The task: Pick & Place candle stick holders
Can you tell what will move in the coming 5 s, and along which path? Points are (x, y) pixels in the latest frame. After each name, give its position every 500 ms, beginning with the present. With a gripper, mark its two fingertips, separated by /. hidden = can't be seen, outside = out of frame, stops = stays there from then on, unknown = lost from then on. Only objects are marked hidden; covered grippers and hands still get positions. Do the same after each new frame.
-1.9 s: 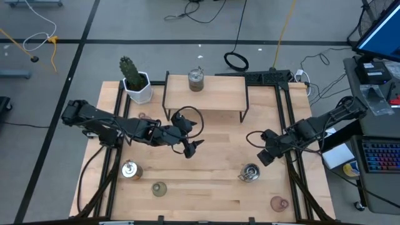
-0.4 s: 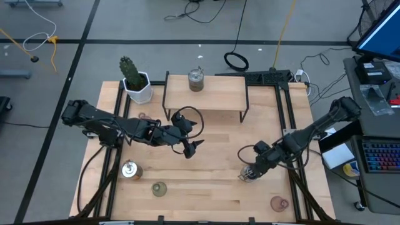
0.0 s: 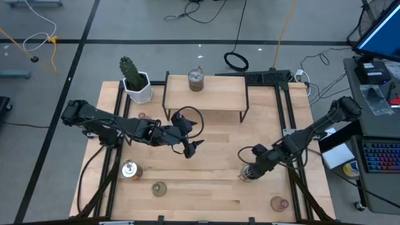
glass jar with beige contents: (248, 173) (248, 175) (248, 176) (248, 173) (246, 165) (237, 157) (229, 153) (221, 150) (219, 150) stops
robot's left gripper: (198, 123)/(205, 140) (198, 124)/(205, 140) (198, 123)/(205, 140) (198, 123)/(205, 140) (198, 123)/(205, 139) (206, 130)/(211, 147) (215, 140)/(217, 156) (217, 141)/(218, 158) (220, 143)/(220, 159) (221, 144)/(220, 159) (221, 142)/(222, 156)
robot's right gripper: (256, 172)/(261, 169) (258, 170)/(259, 170) (260, 168)/(260, 168) (258, 163)/(258, 163) (254, 158)/(254, 158) (245, 149)/(245, 149) (237, 145)/(237, 145) (230, 142)/(230, 142) (226, 143)/(226, 143) (222, 143)/(222, 143) (222, 142)/(222, 142)

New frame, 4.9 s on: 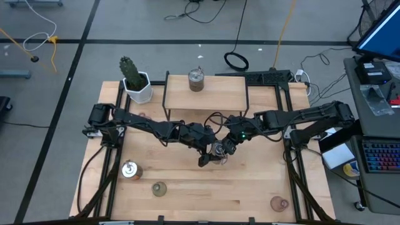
glass jar with beige contents: (217, 153) (217, 151) (209, 149) (192, 117) (177, 86) (174, 79) (174, 78) (176, 79) (177, 80) stops
robot's left gripper: (221, 142)/(221, 157) (220, 141)/(221, 156) (209, 141)/(211, 155) (191, 110)/(200, 123) (169, 80)/(184, 86) (168, 75)/(181, 78) (169, 74)/(183, 76) (171, 75)/(184, 77) (171, 76)/(185, 78) (172, 78)/(186, 81) (172, 77)/(186, 81)
robot's right gripper: (222, 142)/(222, 142) (221, 142)/(222, 141) (223, 141)/(224, 138) (231, 135)/(233, 132) (237, 135)/(239, 132) stops

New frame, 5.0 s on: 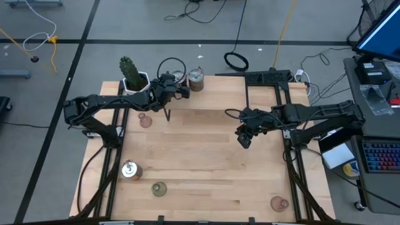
robot's left gripper: (172, 77)/(186, 81) (173, 78)/(187, 82) (171, 77)/(185, 81) (171, 78)/(185, 83) (170, 76)/(184, 80) (166, 66)/(181, 71) (171, 77)/(179, 90) (169, 134)/(170, 143) (141, 156)/(152, 161) (136, 168)/(149, 174) (135, 169)/(147, 178)

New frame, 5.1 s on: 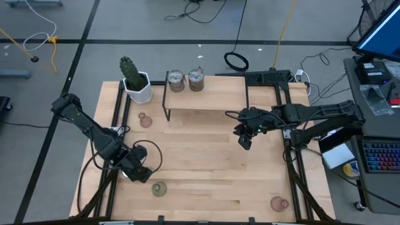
glass jar with brown contents: (132, 171) (132, 171) (132, 171) (132, 171) (131, 171) (128, 171) (129, 169) (139, 162) (148, 156) hidden hidden
robot's left gripper: (135, 169)/(147, 178) (135, 169)/(147, 178) (135, 169)/(148, 177) (134, 171)/(148, 179) (133, 172)/(147, 178) (130, 174)/(135, 176) (132, 173)/(132, 173) (138, 164)/(138, 164) (147, 158)/(147, 158) (156, 142)/(156, 142) (184, 128)/(184, 128)
robot's right gripper: (233, 133)/(234, 129) (233, 133)/(234, 130) (233, 132)/(234, 129) (237, 126)/(238, 122) (242, 125)/(243, 122) stops

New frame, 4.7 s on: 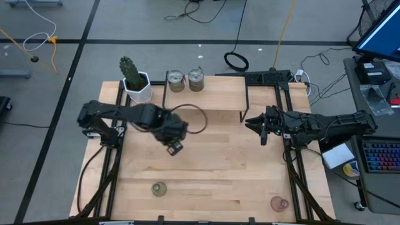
robot's left gripper: (169, 138)/(169, 138) (190, 120)/(190, 120) (191, 105)/(191, 105) (189, 96)/(189, 96) (190, 98)/(190, 98) (191, 99)/(191, 99) (191, 99)/(191, 99) (191, 98)/(191, 98) (192, 101)/(192, 101) (189, 100)/(189, 100) (185, 103)/(185, 103)

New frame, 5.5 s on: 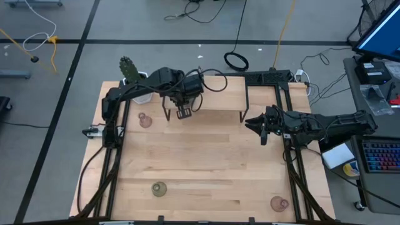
robot's left gripper: (184, 100)/(184, 100) (184, 99)/(184, 99) (183, 98)/(184, 98) (184, 99)/(185, 100) (186, 97)/(187, 102) (189, 94)/(190, 100) (179, 97)/(182, 102) (175, 111)/(178, 116) (177, 110)/(177, 111) (178, 106)/(179, 107) (180, 104)/(180, 104)

